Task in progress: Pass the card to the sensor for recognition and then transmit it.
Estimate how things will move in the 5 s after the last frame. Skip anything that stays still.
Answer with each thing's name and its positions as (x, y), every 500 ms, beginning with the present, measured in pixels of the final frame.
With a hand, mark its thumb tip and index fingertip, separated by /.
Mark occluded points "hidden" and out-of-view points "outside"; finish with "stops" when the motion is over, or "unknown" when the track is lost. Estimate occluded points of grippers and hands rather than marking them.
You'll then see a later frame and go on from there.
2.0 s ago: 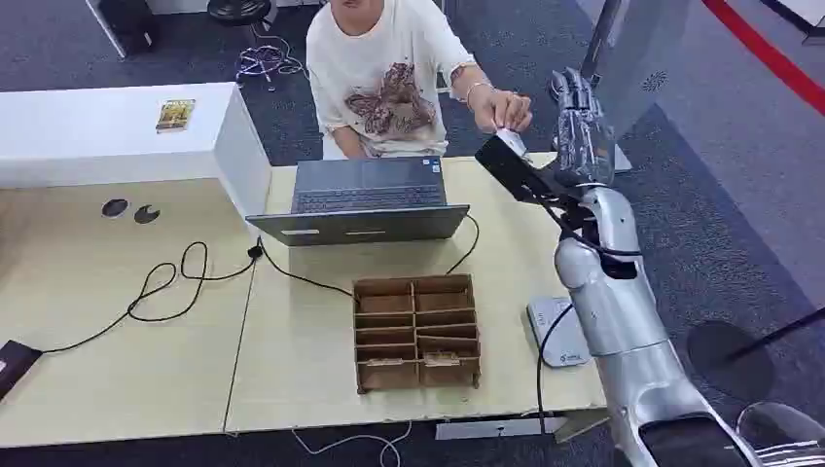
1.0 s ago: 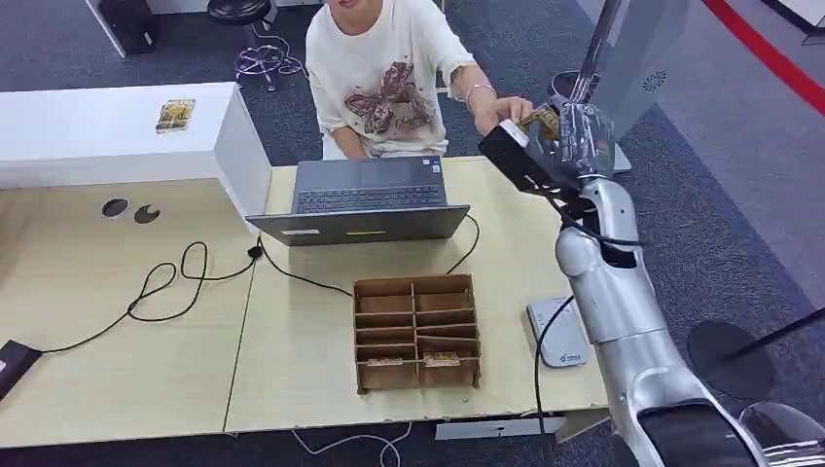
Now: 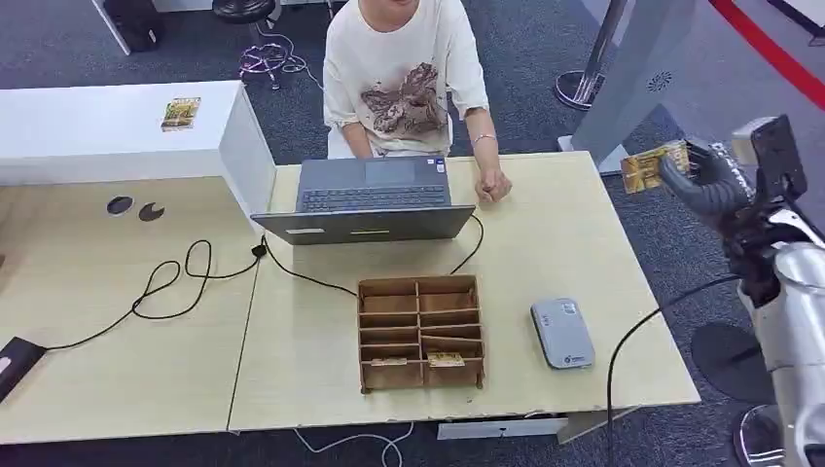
yellow printed card: (655, 166) (700, 231) (656, 272) (615, 309) (589, 320) (574, 320) (569, 318) (565, 316) (576, 298) (586, 277) (557, 197)
robot hand: (664, 160)/(678, 147) (706, 222)/(723, 203) (660, 264)/(675, 247) (617, 301)/(631, 285) (593, 315)/(603, 297) (575, 313)/(587, 297) (570, 312)/(581, 297) (565, 311)/(576, 298) (577, 293)/(590, 279) (589, 272)/(602, 258) (559, 199)/(566, 183)

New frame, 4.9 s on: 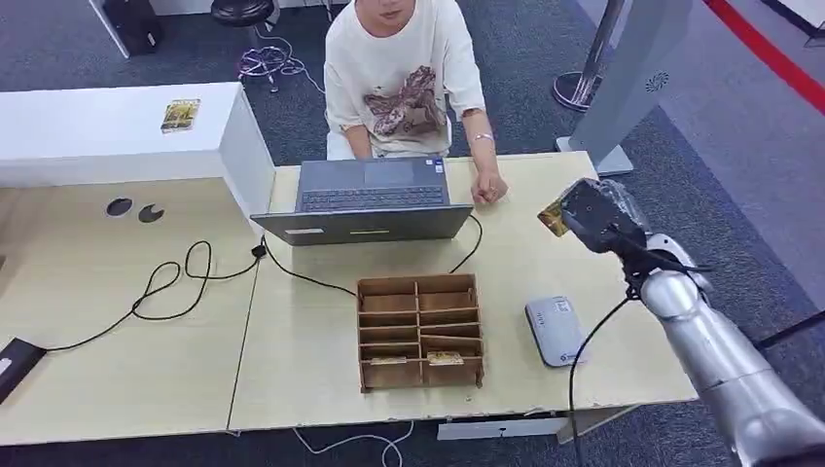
yellow printed card: (563, 212) (532, 139) (513, 105) (507, 103) (499, 107) (495, 111) hidden hidden (480, 173) (482, 187) (494, 191)
robot hand: (566, 213)/(572, 197) (534, 146)/(539, 125) (516, 112)/(516, 88) (511, 111)/(508, 86) (509, 115)/(504, 92) (507, 119)/(501, 94) (498, 123)/(507, 73) (490, 128)/(513, 52) (495, 146)/(540, 64) (558, 217)/(629, 130) (563, 293)/(650, 210)
human hand on the right: (481, 201)/(489, 200) (482, 201)/(490, 200) (482, 201)/(490, 200) (485, 199)/(492, 197) (487, 114)/(490, 130) (490, 107)/(492, 124) (482, 122)/(482, 137) (474, 137)/(472, 150) (476, 169)/(465, 194) (464, 186)/(474, 196) (472, 192)/(486, 203)

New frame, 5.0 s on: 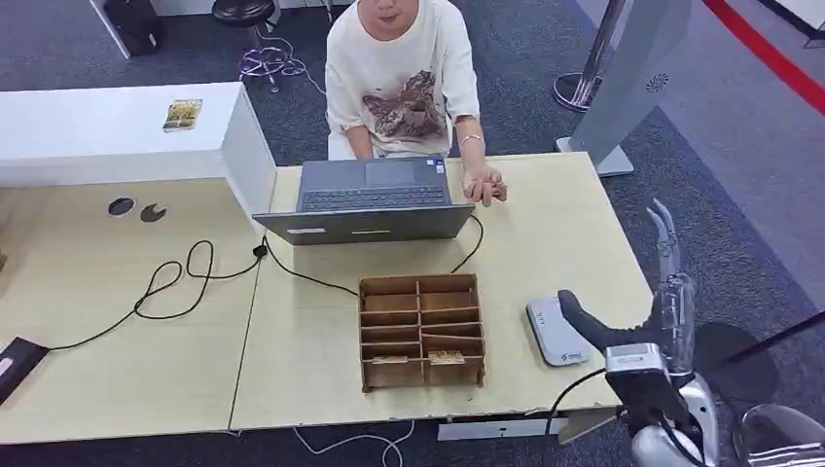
robot hand: (563, 293)/(650, 210) (541, 337)/(608, 252) (519, 380)/(566, 294) (496, 408)/(524, 322) (473, 412)/(482, 329) (465, 406)/(471, 327) (457, 400)/(461, 325) (449, 395)/(450, 323) (450, 383)/(451, 331) (450, 375)/(452, 334) (447, 374)/(450, 335)

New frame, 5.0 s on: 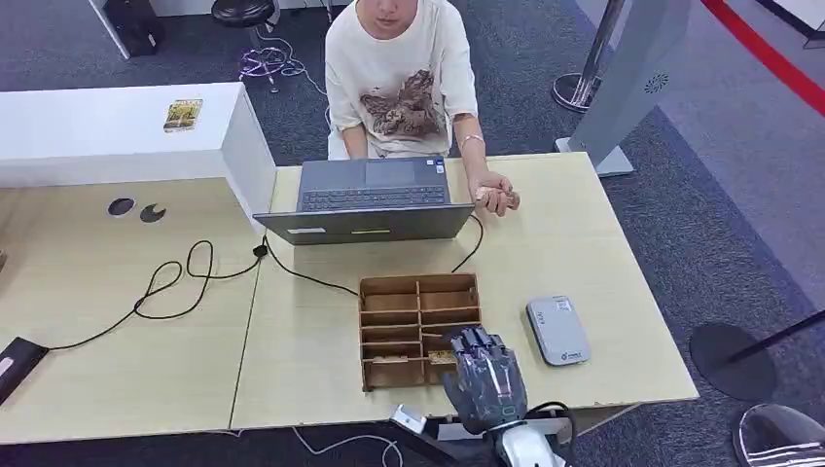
yellow printed card: (446, 361) (446, 361) (446, 360) (446, 358) (446, 355) (445, 347) (446, 339) (445, 303) (457, 245) (470, 184) (477, 138)
robot hand: (447, 374)/(450, 335) (442, 372)/(443, 344) (444, 366)/(445, 347) (442, 361)/(444, 347) (443, 357)/(446, 346) (451, 351)/(454, 342) (454, 344)/(456, 334) (465, 317)/(466, 307) (479, 261)/(480, 251) (490, 196)/(492, 186) (496, 144)/(497, 135)

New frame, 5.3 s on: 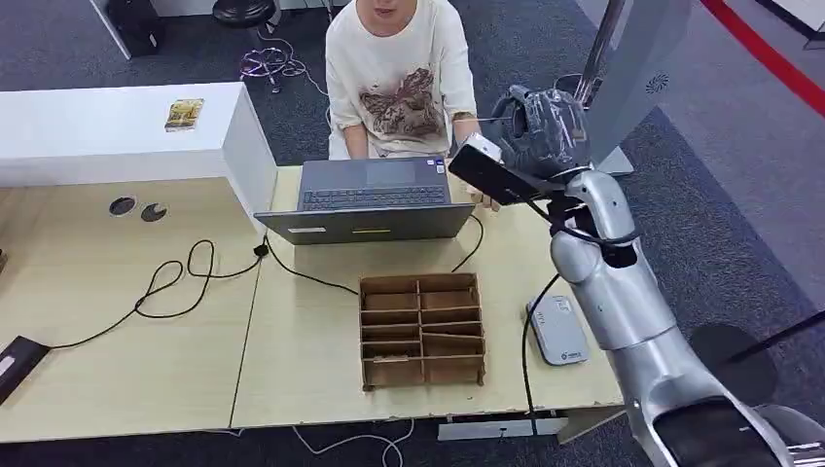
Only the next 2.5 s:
robot hand: (496, 126)/(499, 116) (498, 115)/(499, 103) (497, 116)/(497, 102) (496, 118)/(501, 92) (495, 124)/(513, 67) (494, 129)/(522, 46)
human hand on the right: (476, 192)/(494, 206) (486, 126)/(480, 163) (488, 115)/(488, 142) (489, 116)/(492, 136) (492, 134)/(491, 151) (494, 148)/(490, 163)

